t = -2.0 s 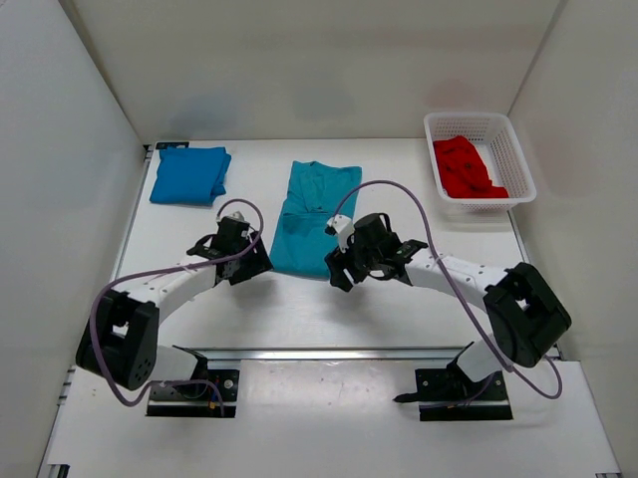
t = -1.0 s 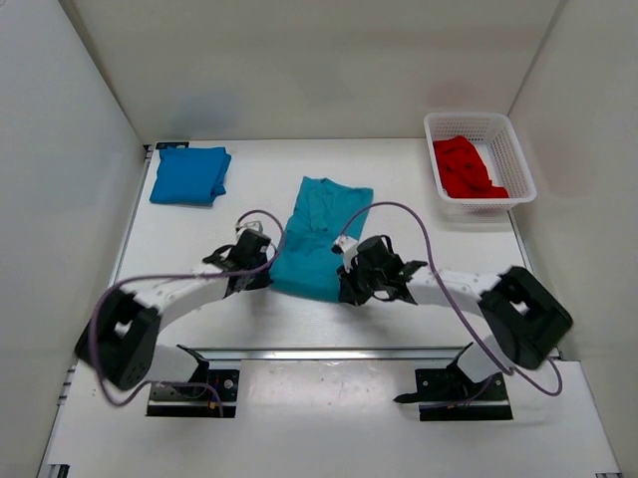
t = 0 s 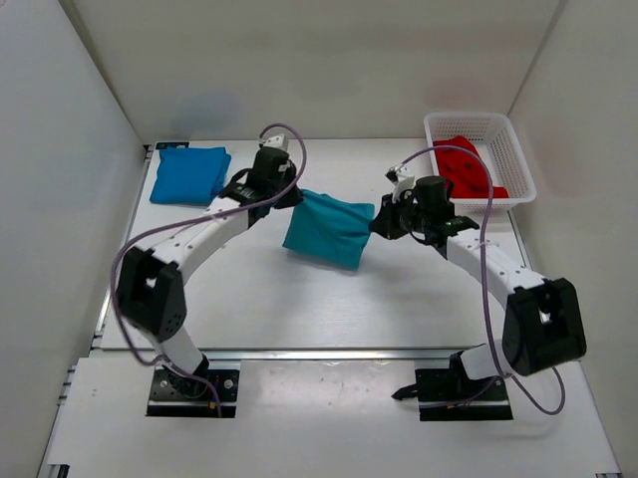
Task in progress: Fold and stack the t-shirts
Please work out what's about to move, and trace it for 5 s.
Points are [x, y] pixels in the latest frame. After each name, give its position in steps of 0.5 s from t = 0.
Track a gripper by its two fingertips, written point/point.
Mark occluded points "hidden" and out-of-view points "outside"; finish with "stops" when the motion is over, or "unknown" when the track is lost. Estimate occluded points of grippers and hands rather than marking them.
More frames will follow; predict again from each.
teal t-shirt: [329, 228] [333, 213] [335, 206] [335, 206] [335, 206] [327, 203] [300, 192] [273, 180] [237, 166] [206, 157] [191, 164]
robot's left gripper: [300, 195]/[300, 195] [302, 185]/[302, 185] [293, 170]/[319, 160] [281, 202]/[306, 196] [293, 201]/[312, 196] [311, 205]/[311, 205] [302, 192]/[302, 192] [258, 154]/[258, 154] [217, 120]/[217, 120] [176, 140]/[176, 140] [157, 160]/[162, 160]
robot's right gripper: [369, 227]/[369, 227] [369, 196]/[369, 196] [361, 172]/[379, 170] [349, 212]/[365, 207] [350, 215]/[359, 214] [350, 215]/[359, 214] [364, 208]/[384, 200] [384, 229]/[409, 224] [388, 237]/[414, 233] [379, 240]/[404, 235] [371, 238]/[397, 233]

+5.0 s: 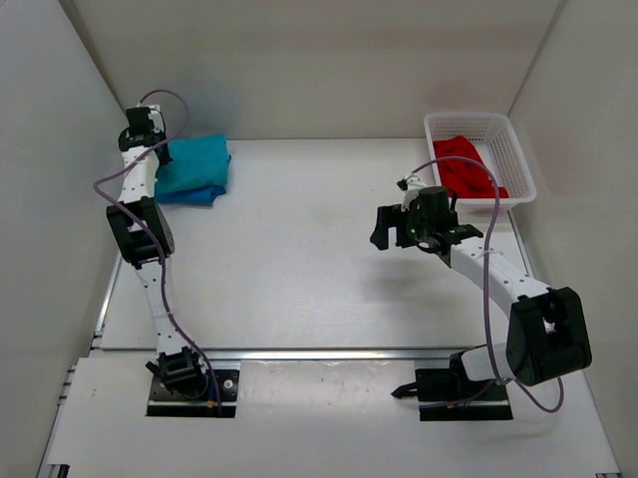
red t-shirt: [466, 170] [466, 170] [466, 170] [466, 170] [476, 160] [453, 124] [351, 168] [354, 246] [354, 251] [354, 251] [338, 214]
robot's left gripper: [157, 161]/[163, 160] [138, 146]/[169, 137] [256, 181]/[285, 175] [260, 219]/[290, 214] [259, 214]/[289, 209] [245, 200]/[275, 193] [230, 191]/[261, 182] [232, 257]/[262, 247] [246, 270]/[274, 263] [267, 252]/[270, 251] [260, 180]/[260, 180]
robot's right gripper: [371, 238]/[397, 233] [380, 224]/[408, 218] [463, 157]/[496, 164] [462, 171]/[488, 177] [482, 155]/[483, 155] [466, 54]/[467, 54] [405, 143]/[407, 143] [401, 225]/[423, 227] [384, 287]/[404, 287] [378, 273]/[390, 274] [406, 193]/[406, 193]

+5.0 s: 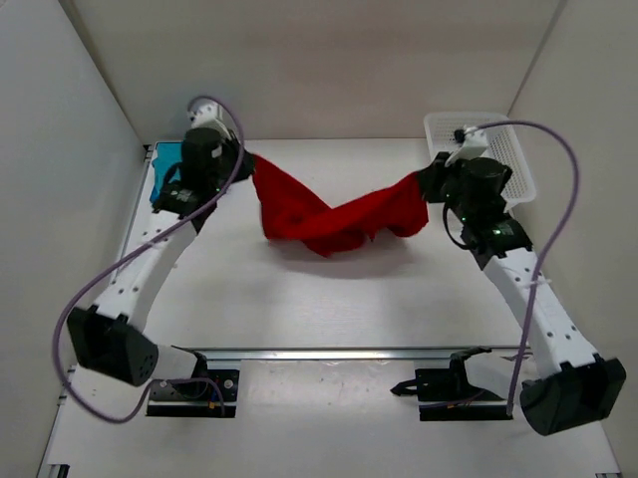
red t-shirt: [337, 212] [334, 165] [320, 245] [329, 282] [330, 284] [329, 257] [327, 241] stops
robot's left gripper: [252, 157]/[252, 157] [129, 106]/[129, 106] [183, 145]/[187, 144] [190, 214]/[220, 198] [243, 283]/[274, 274] [249, 242]/[277, 232] [230, 232]/[258, 218] [196, 270]/[217, 254] [201, 267]/[216, 256] [211, 262]/[211, 262] [211, 268]/[211, 268]
robot's right gripper: [416, 173]/[416, 173] [536, 116]/[536, 116] [460, 147]/[460, 147] [416, 195]/[432, 197] [378, 281]/[405, 288] [374, 234]/[401, 243] [374, 203]/[403, 206] [371, 282]/[401, 281] [381, 311]/[411, 312] [379, 327]/[408, 327] [378, 318]/[393, 317]

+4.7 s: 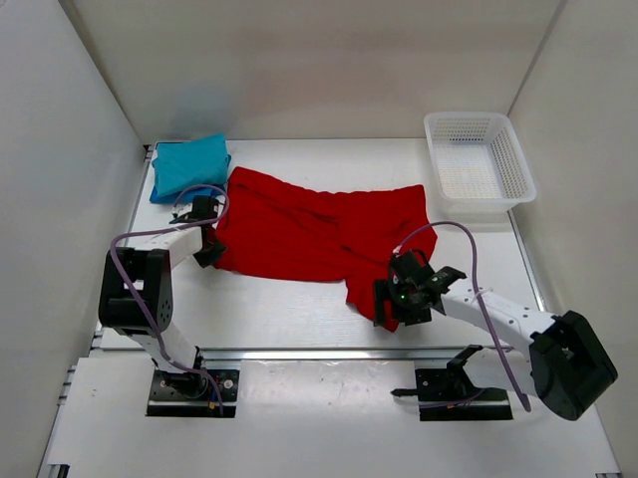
red t-shirt: [326, 239] [326, 239] [327, 220] [333, 188] [348, 192] [343, 225] [338, 258] [335, 279] [334, 289] stops
robot's left gripper: [213, 262]/[213, 262] [209, 268]/[209, 268] [216, 227]/[216, 227] [164, 104]/[164, 104] [50, 102]/[50, 102] [64, 102]/[64, 102] [210, 181]/[210, 181] [232, 186]/[232, 186] [223, 224]/[223, 224] [220, 249]/[220, 249] [203, 232]/[231, 215]
robot's right gripper: [375, 324]/[402, 323] [386, 318]/[391, 317] [401, 237]/[401, 237] [498, 119]/[498, 119] [633, 100]/[633, 100] [607, 106]/[607, 106] [443, 154]/[443, 154] [420, 170]/[420, 170] [423, 227]/[423, 227] [427, 278]/[427, 278] [419, 252]/[443, 265]

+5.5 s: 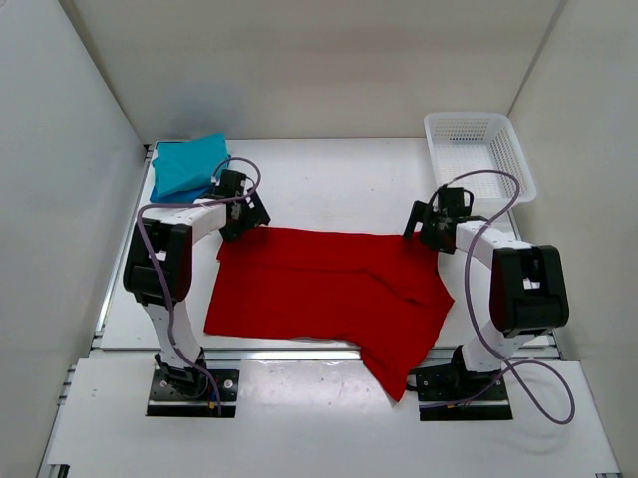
red t-shirt: [334, 294] [327, 273] [323, 264] [323, 263] [323, 263] [323, 263] [323, 262] [321, 255] [320, 244] [321, 238] [321, 238]
robot's left gripper: [238, 237]/[265, 223] [230, 219]/[255, 204] [227, 223]/[254, 210] [194, 248]/[222, 229] [192, 304]/[212, 289] [207, 296]/[207, 295] [209, 290]/[209, 290] [208, 278]/[208, 278] [209, 247]/[209, 247] [210, 234]/[216, 228] [201, 220]/[225, 199]
robot's right gripper: [404, 236]/[430, 246] [395, 217]/[421, 225] [387, 206]/[414, 211] [368, 242]/[398, 238] [359, 339]/[379, 322] [367, 351]/[384, 337] [372, 346]/[376, 343] [377, 309]/[377, 309] [387, 241]/[387, 241] [395, 222]/[395, 222] [379, 217]/[404, 209]

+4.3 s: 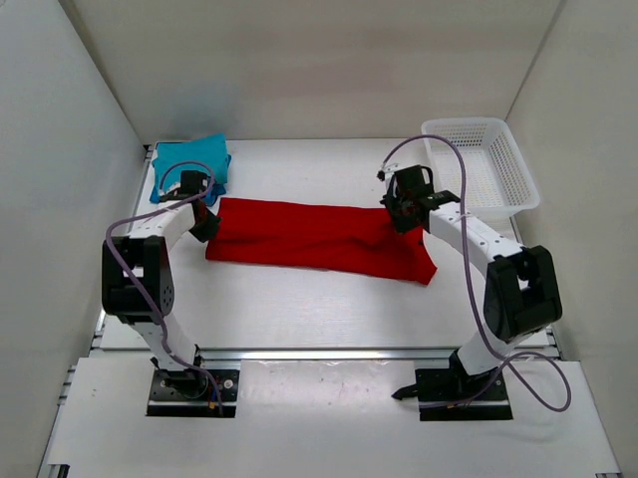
red t-shirt: [321, 238] [321, 238] [321, 238] [321, 238] [315, 250] [309, 263] [302, 267] [311, 266] [315, 266] [315, 266] [316, 259]
robot's left gripper: [212, 235]/[212, 235] [199, 229]/[222, 207] [230, 211]/[257, 195] [238, 228]/[264, 215] [229, 252]/[257, 239] [227, 278]/[260, 270] [226, 295]/[258, 290] [280, 312]/[311, 318] [255, 248]/[288, 245] [213, 250]/[245, 240] [209, 261]/[242, 252]
robot's right gripper: [396, 226]/[396, 226] [388, 209]/[408, 202] [361, 238]/[383, 231] [346, 236]/[366, 232] [327, 188]/[346, 185] [361, 231]/[386, 231] [359, 235]/[382, 238] [337, 169]/[357, 171] [345, 166]/[370, 164] [316, 262]/[342, 255] [331, 225]/[356, 226]

